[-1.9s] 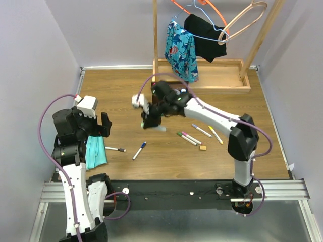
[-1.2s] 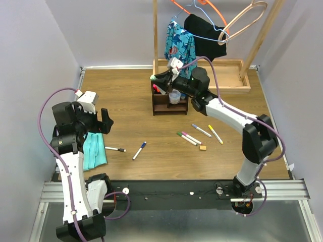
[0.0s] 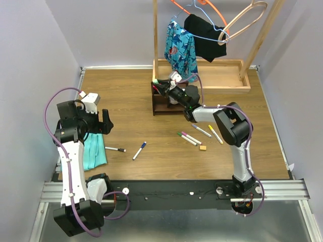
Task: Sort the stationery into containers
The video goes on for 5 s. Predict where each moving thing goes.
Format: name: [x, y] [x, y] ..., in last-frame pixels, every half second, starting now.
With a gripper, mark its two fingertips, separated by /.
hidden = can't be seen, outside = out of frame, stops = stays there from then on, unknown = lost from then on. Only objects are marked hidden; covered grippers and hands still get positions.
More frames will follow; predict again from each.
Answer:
blue-capped white marker: [139, 151] [139, 151] [139, 151] [139, 151] [139, 151] [139, 151] [139, 150] [140, 149] [155, 116] hidden hidden
robot's left gripper: [97, 122]/[112, 124] [97, 121]/[113, 124] [100, 122]/[115, 127] [122, 129]/[130, 135] [136, 139]/[142, 143] [141, 135]/[147, 139] [140, 141]/[146, 145] [145, 145]/[145, 145] [167, 92]/[167, 92] [169, 71]/[169, 71] [163, 73]/[163, 73]
robot's right gripper: [154, 83]/[156, 81] [155, 86]/[160, 81] [162, 88]/[169, 79] [178, 122]/[184, 113] [191, 100]/[201, 92] [203, 97]/[214, 90] [203, 101]/[215, 94] [204, 102]/[216, 95] [204, 103]/[216, 95] [203, 99]/[214, 92] [202, 100]/[213, 93]

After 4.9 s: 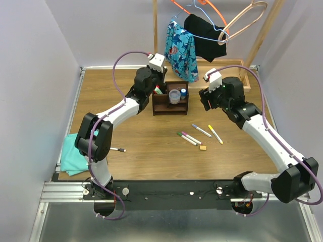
black-capped white marker: [115, 149] [115, 149] [115, 149] [115, 149] [115, 149] [115, 149] [119, 145] [141, 122] [171, 88] [168, 77] [165, 85]
robot's left gripper: [165, 69]/[165, 69] [159, 78]/[164, 80] [138, 69]/[147, 77] [129, 136]/[127, 144] [130, 144]/[128, 150] [125, 148]/[123, 154] [123, 149]/[123, 150] [153, 115]/[153, 115] [176, 80]/[177, 81] [169, 70]/[169, 71] [165, 78]/[166, 78]
robot's right gripper: [202, 100]/[213, 92] [201, 100]/[212, 93] [201, 101]/[212, 93] [201, 107]/[211, 99] [202, 110]/[212, 101] [201, 110]/[211, 102] [201, 111]/[211, 103] [201, 112]/[210, 104] [200, 108]/[210, 100] stops

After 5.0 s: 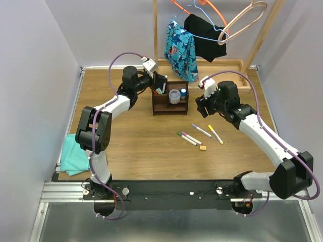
green-capped white marker: [187, 139] [187, 139] [187, 139] [187, 139] [187, 139] [187, 139] [184, 134] [162, 101] [160, 84] [161, 84] [161, 89]
robot's left gripper: [165, 78]/[166, 78] [159, 83]/[163, 86] [145, 66]/[152, 73] [122, 98]/[131, 105] [108, 102]/[119, 106] [107, 103]/[117, 107] [107, 103]/[117, 107] [110, 104]/[120, 108] [109, 102]/[119, 106] [109, 104]/[119, 108] [109, 107]/[119, 111]
robot's right gripper: [198, 108]/[207, 101] [198, 109]/[207, 101] [194, 119]/[200, 110] [181, 137]/[185, 128] [177, 135]/[181, 127] [177, 138]/[180, 131] [178, 134]/[178, 133] [151, 93]/[151, 92] [153, 76]/[154, 75] [157, 77]/[157, 76] [158, 83]/[159, 83]

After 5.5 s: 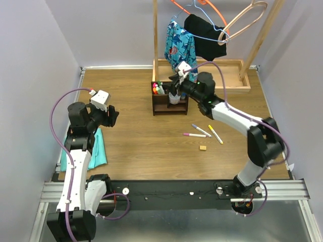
pink-capped white marker: [194, 135] [194, 135] [194, 135] [194, 135] [194, 135] [189, 126] [163, 94] [158, 85] [159, 82] [161, 83] [161, 86]
robot's left gripper: [108, 107]/[118, 112] [107, 104]/[117, 108] [107, 106]/[117, 110] [105, 107]/[115, 111] [104, 108]/[114, 111] [105, 108]/[115, 111] [106, 100]/[116, 104] [106, 98]/[115, 103] [106, 99]/[115, 104] [105, 101]/[115, 105] [105, 104]/[115, 108]
robot's right gripper: [163, 85]/[168, 78] [187, 135]/[187, 129] [193, 141]/[193, 135] [189, 137]/[189, 132] [186, 137]/[186, 132] [180, 128]/[180, 128] [156, 84]/[156, 84] [151, 77]/[151, 77] [154, 73]/[154, 73] [156, 76]/[156, 76] [161, 86]/[161, 86]

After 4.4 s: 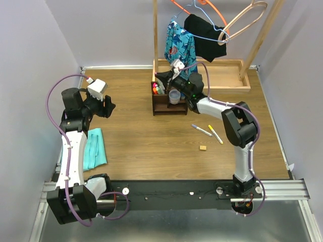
pink-capped white marker: [160, 82] [161, 85] [161, 89] stops
lavender-capped white marker: [201, 131] [201, 131] [201, 131] [201, 131] [201, 131] [201, 131] [202, 131] [203, 131] [203, 131] [204, 131] [182, 104]
robot's right gripper: [156, 74]/[156, 74] [160, 85]/[160, 85] [164, 80]/[170, 74] [186, 123]/[189, 114] [189, 128]/[191, 121] [191, 126]/[193, 120] [191, 127]/[193, 123] [192, 128]/[193, 126] [193, 128]/[195, 125] [194, 127]/[194, 127] [171, 98]/[171, 98]

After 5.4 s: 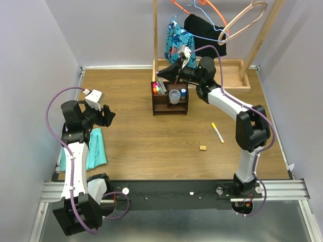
lavender-capped white marker: [161, 82] [161, 79] [162, 87] [162, 90] stops
yellow-capped white marker: [218, 133] [218, 133] [218, 133] [218, 133] [218, 133] [218, 133] [217, 131] [209, 122] [197, 109] [171, 83] [165, 79]
robot's right gripper: [158, 73]/[158, 73] [156, 71]/[156, 71] [159, 80]/[159, 80] [161, 87]/[163, 84] [182, 86]/[187, 80] [209, 129]/[213, 126] [212, 128]/[216, 126] [212, 127]/[212, 127] [192, 90]/[192, 90] [165, 70]/[165, 70] [164, 72]/[164, 72]

